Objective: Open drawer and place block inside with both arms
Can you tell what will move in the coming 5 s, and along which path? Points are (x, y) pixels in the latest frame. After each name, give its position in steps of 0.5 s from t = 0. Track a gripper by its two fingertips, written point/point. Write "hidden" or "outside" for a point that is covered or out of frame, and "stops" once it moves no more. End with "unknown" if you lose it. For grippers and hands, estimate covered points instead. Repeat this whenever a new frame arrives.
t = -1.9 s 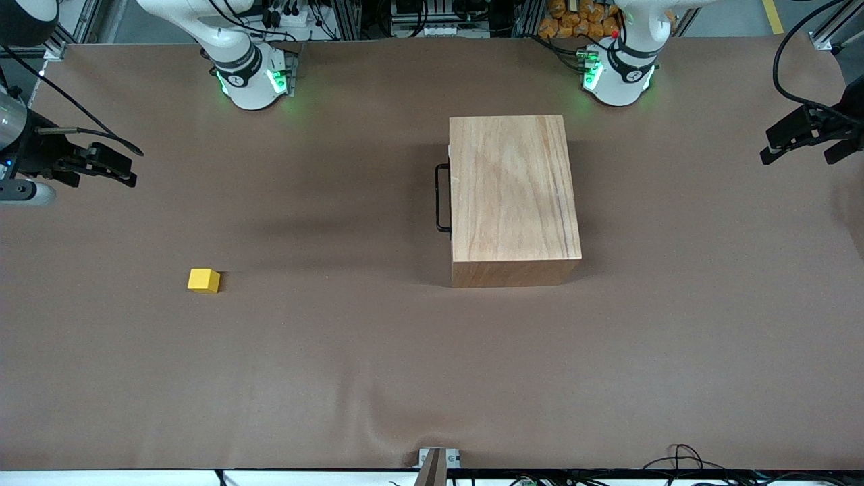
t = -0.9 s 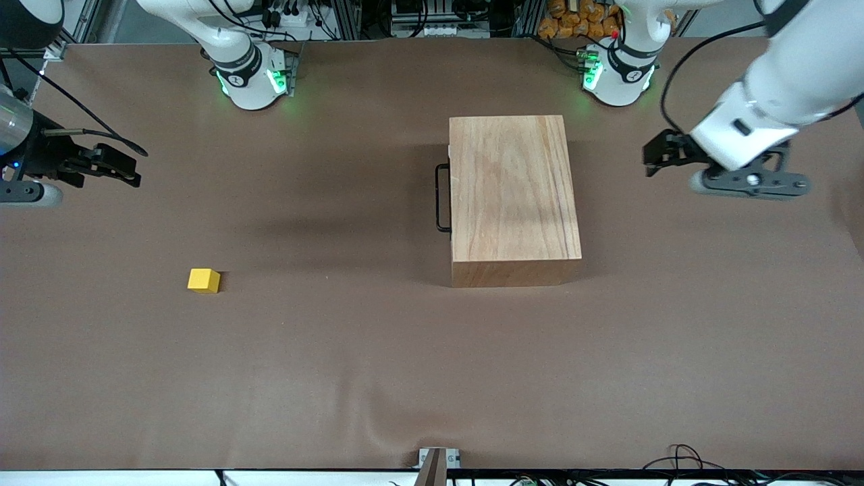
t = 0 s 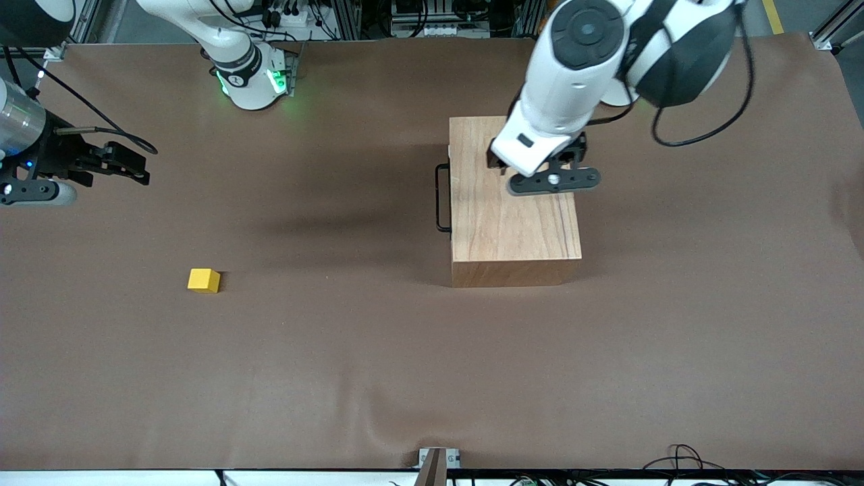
wooden drawer with black handle: (504, 197) (504, 197) (504, 197) (504, 197) (504, 197) (504, 197) (504, 197) (503, 197) (502, 197) (494, 197) (482, 197)
robot's left gripper: (505, 170)/(555, 165) (441, 176)/(487, 169) (411, 178)/(455, 170) (397, 184)/(438, 177) (397, 192)/(437, 188) (397, 192)/(435, 190) (400, 195)/(437, 193) (402, 197)/(439, 195) (402, 199)/(439, 197) (391, 201)/(428, 200) (379, 198)/(416, 199)
robot's right gripper: (94, 182)/(146, 180) (97, 181)/(149, 179) (102, 181)/(154, 178) (105, 181)/(157, 178) (108, 181)/(159, 178) (115, 180)/(166, 177) (117, 179)/(169, 176) (121, 178)/(173, 176) (122, 179)/(173, 176) (124, 179)/(176, 177) (128, 182)/(179, 180)

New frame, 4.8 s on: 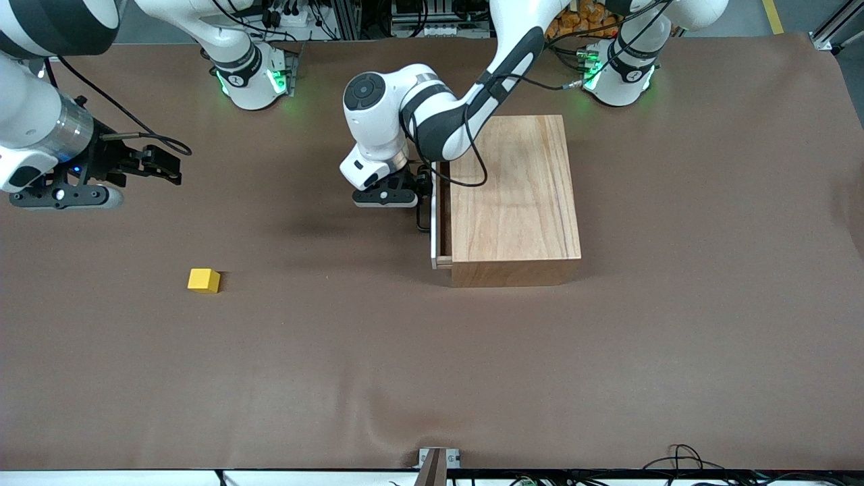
yellow block: (204, 281) (204, 281) (204, 281) (204, 281) (204, 281) (204, 281) (203, 282) (199, 286) (177, 294) (188, 281) (264, 245)
wooden drawer with black handle: (485, 197) (477, 197) (464, 197) (455, 197) (445, 197) (437, 197) stops
robot's left gripper: (382, 200)/(418, 200) (373, 197)/(410, 198) (360, 195)/(397, 196) (353, 194)/(390, 196) (345, 192)/(382, 195) (327, 187)/(365, 192) (313, 178)/(352, 184) (326, 178)/(370, 182) (386, 183)/(436, 183) (471, 189)/(526, 192) (601, 202)/(661, 208)
robot's right gripper: (127, 182)/(178, 179) (134, 188)/(183, 186) (149, 213)/(195, 212) (175, 246)/(214, 247) (179, 270)/(215, 274) (181, 270)/(216, 273) (188, 273)/(221, 276) (195, 278)/(215, 278) (163, 293)/(184, 288) (170, 279)/(194, 272) (258, 234)/(283, 232)

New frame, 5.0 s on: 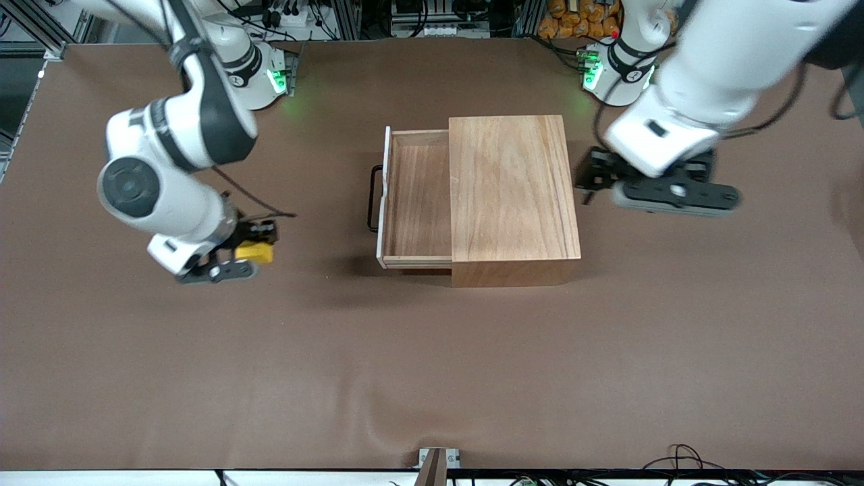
yellow block: (255, 250) (357, 199) (404, 187) (409, 191) (415, 195) stops
robot's left gripper: (588, 200)/(648, 207) (690, 206)/(753, 211) (713, 170)/(775, 172) (740, 166)/(801, 165) (746, 175)/(808, 173) (741, 189)/(801, 186) (750, 191)/(811, 193) stops
robot's right gripper: (248, 241)/(273, 238) (345, 188)/(370, 190) (394, 178)/(418, 178) (399, 189)/(422, 190) (404, 190)/(427, 191) (409, 192)/(435, 194) (396, 195)/(434, 197) (338, 187)/(380, 191) (243, 206)/(288, 209) (176, 216)/(221, 217) (102, 195)/(149, 197)

